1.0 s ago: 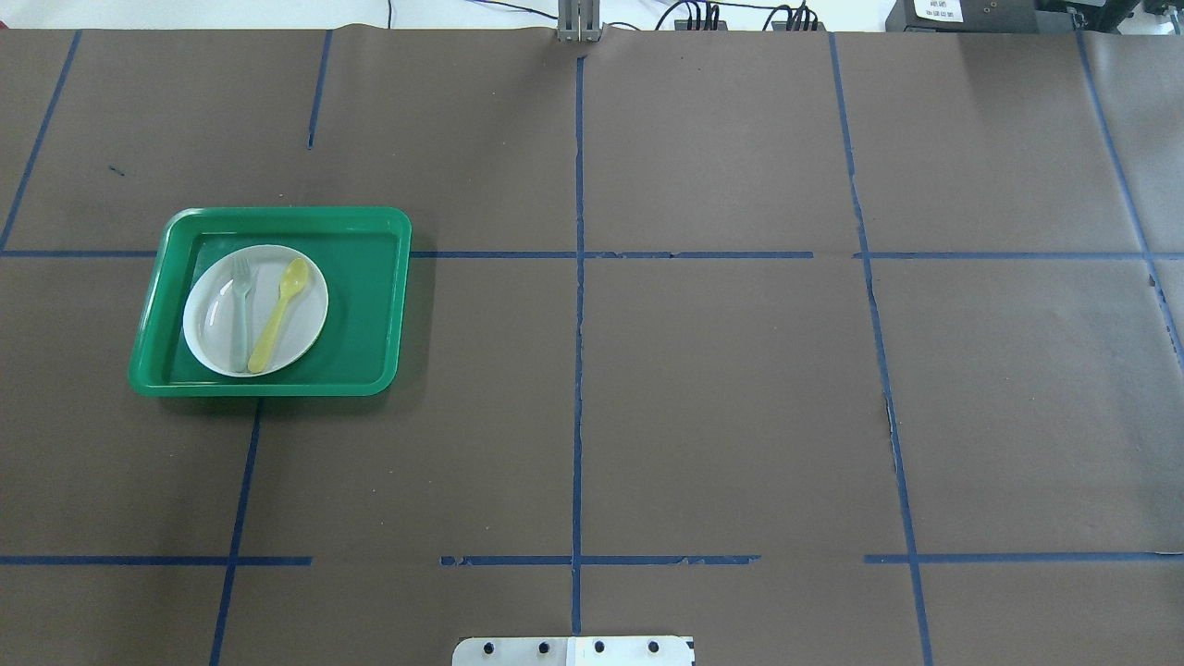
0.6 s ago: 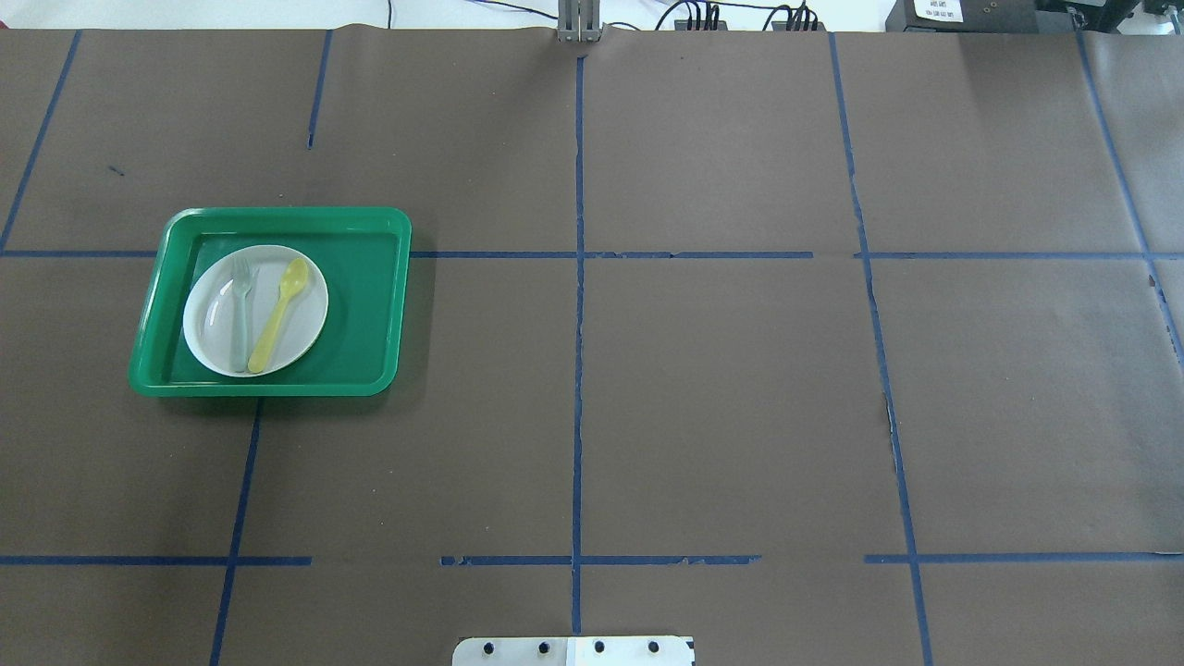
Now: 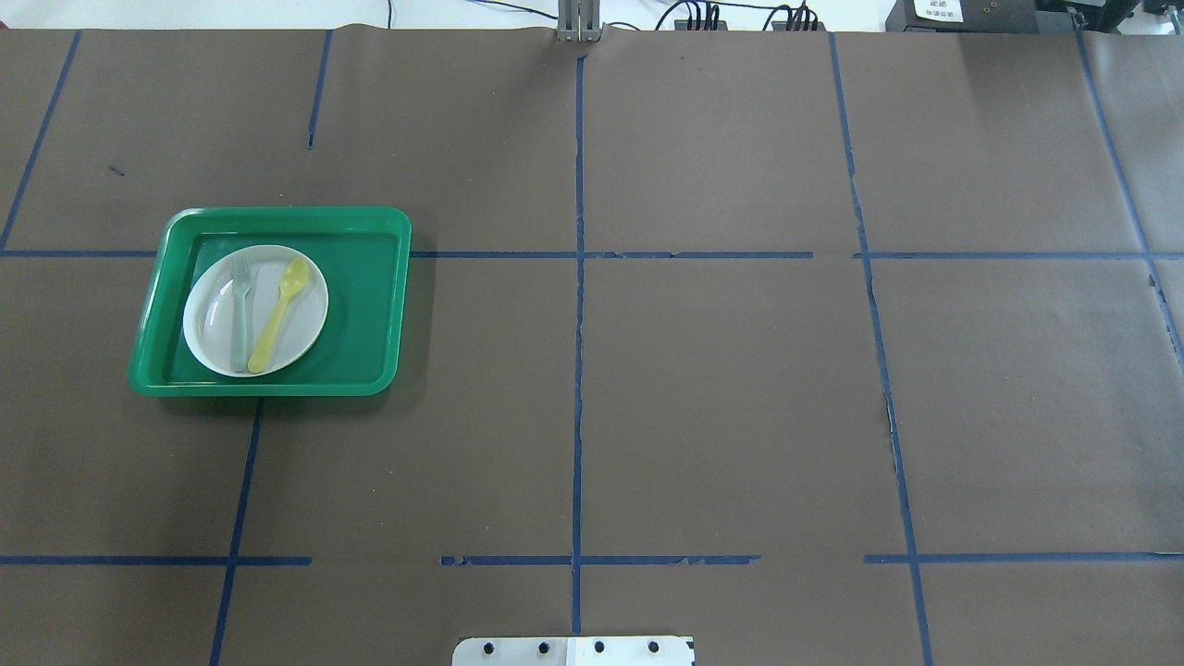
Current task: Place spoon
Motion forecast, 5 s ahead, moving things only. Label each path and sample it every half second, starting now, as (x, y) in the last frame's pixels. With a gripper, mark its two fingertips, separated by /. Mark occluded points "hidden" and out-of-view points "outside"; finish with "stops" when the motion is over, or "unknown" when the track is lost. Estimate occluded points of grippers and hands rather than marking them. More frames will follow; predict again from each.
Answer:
robot's left gripper: outside outside (38, 234)/(104, 252) (177, 254)/(240, 270) (221, 278)/(275, 293) (252, 299)/(281, 308) (260, 309)/(289, 319) (267, 315)/(289, 322) (271, 317)/(286, 322) (269, 315)/(280, 318) (277, 298)/(289, 299)

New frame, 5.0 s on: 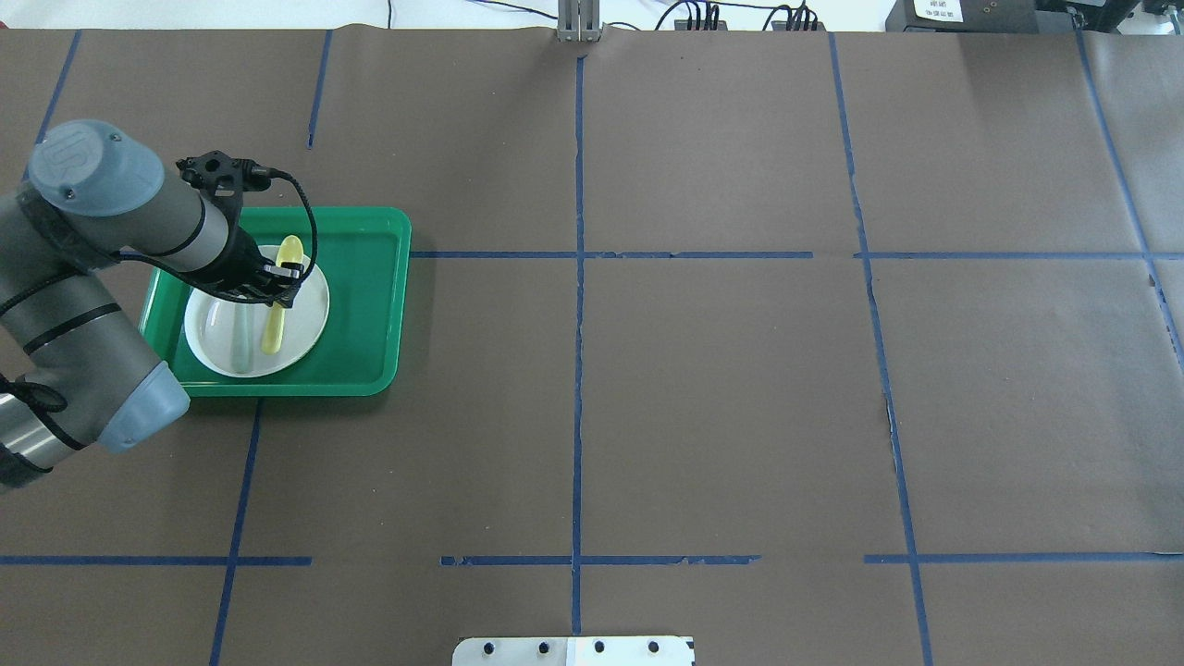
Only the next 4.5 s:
yellow plastic spoon: (283, 292) (340, 293) (352, 301) (365, 308) stops
robot's left gripper: (277, 298)/(289, 299) (336, 302)/(349, 302) (357, 314)/(369, 313) (357, 315)/(371, 314) (351, 311)/(378, 310) (318, 268)/(366, 265) (157, 236)/(229, 237) outside outside outside

